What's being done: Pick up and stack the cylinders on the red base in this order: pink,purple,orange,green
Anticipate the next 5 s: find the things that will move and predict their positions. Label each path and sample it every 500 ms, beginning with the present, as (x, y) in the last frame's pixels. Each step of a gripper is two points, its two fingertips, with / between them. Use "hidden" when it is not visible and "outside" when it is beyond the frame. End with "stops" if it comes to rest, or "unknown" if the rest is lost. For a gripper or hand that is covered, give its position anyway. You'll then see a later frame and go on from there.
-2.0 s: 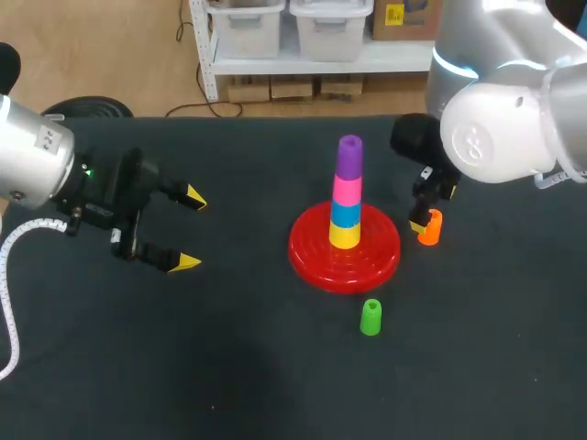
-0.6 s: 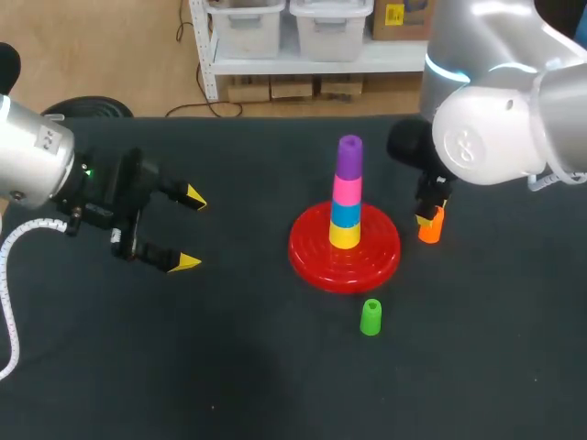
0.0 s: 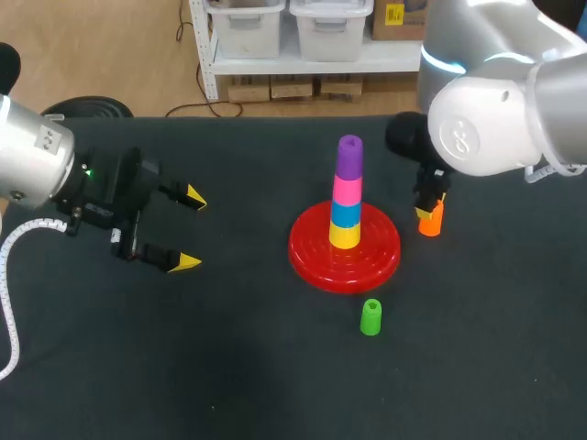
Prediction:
orange cylinder: (432, 217) (430, 166) (416, 132) (387, 122) (366, 115) (358, 115) (354, 117) stops
robot's right gripper: (427, 216)/(435, 206) (433, 173)/(441, 161) (409, 117)/(416, 101) (373, 112)/(379, 96) (360, 116)/(365, 100) (352, 115)/(357, 100) (347, 114)/(351, 99) (349, 121)/(354, 106) (350, 124)/(355, 109) (350, 118)/(354, 102) (348, 125)/(352, 109)

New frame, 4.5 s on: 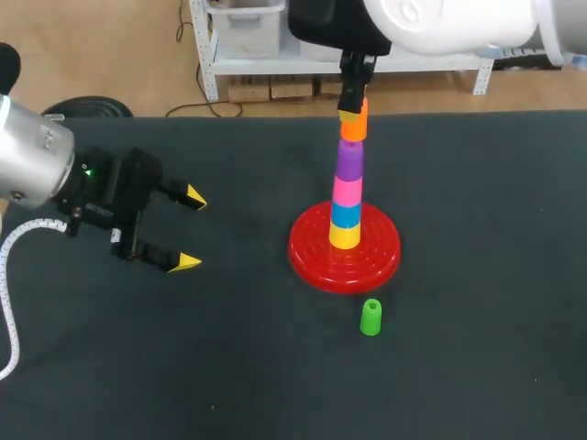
orange cylinder: (355, 118) (354, 120) (353, 121) (352, 125) (351, 127) (352, 126) (350, 124) (351, 124) (352, 125) (353, 128) (352, 131)
robot's right gripper: (350, 118)/(354, 102) (348, 125)/(352, 109) (348, 123)/(352, 108) (348, 126)/(352, 111) (347, 127)/(351, 113) (348, 126)/(352, 112) (345, 123)/(349, 108) (347, 126)/(351, 111) (349, 127)/(353, 112) (349, 128)/(353, 113) (348, 131)/(351, 116)

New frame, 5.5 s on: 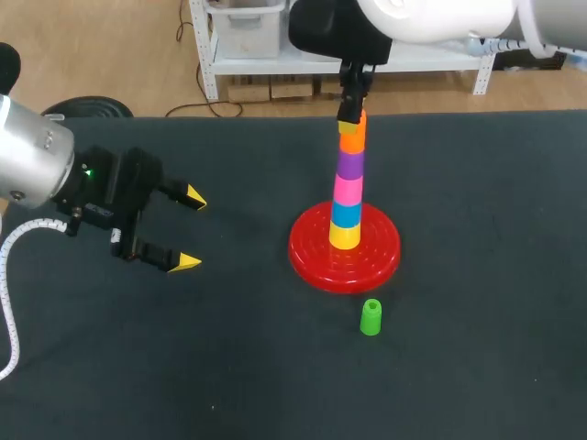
robot's right gripper: (349, 131)/(353, 117) (345, 130)/(353, 103) (367, 134)/(387, 87) (378, 205)/(401, 152) (373, 255)/(395, 207) (367, 285)/(387, 241) (362, 307)/(385, 264) (364, 326)/(385, 282) (362, 338)/(383, 294) (362, 340)/(382, 297) (367, 332)/(379, 307)

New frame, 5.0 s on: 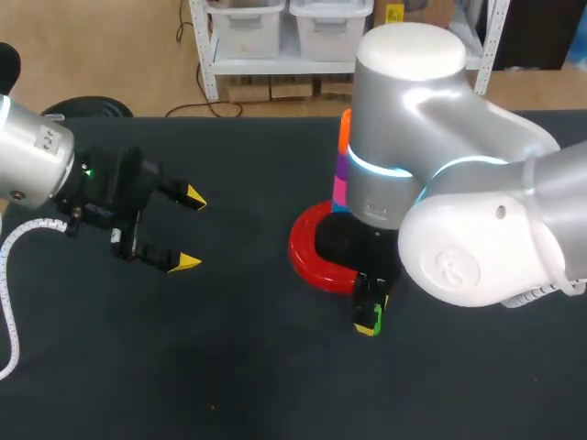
green cylinder: (371, 317) (369, 322) (366, 310) (373, 226) (380, 142) (373, 118) (366, 106) (358, 95) (355, 100) stops
robot's right gripper: (367, 332)/(379, 307) (370, 324)/(376, 312) (367, 314)/(372, 302) (385, 239)/(391, 224) (385, 141)/(390, 125) (367, 105)/(371, 90) (364, 96)/(368, 83) (360, 96)/(363, 83) (357, 100)/(360, 88) (359, 100)/(362, 88) (359, 104)/(362, 93)

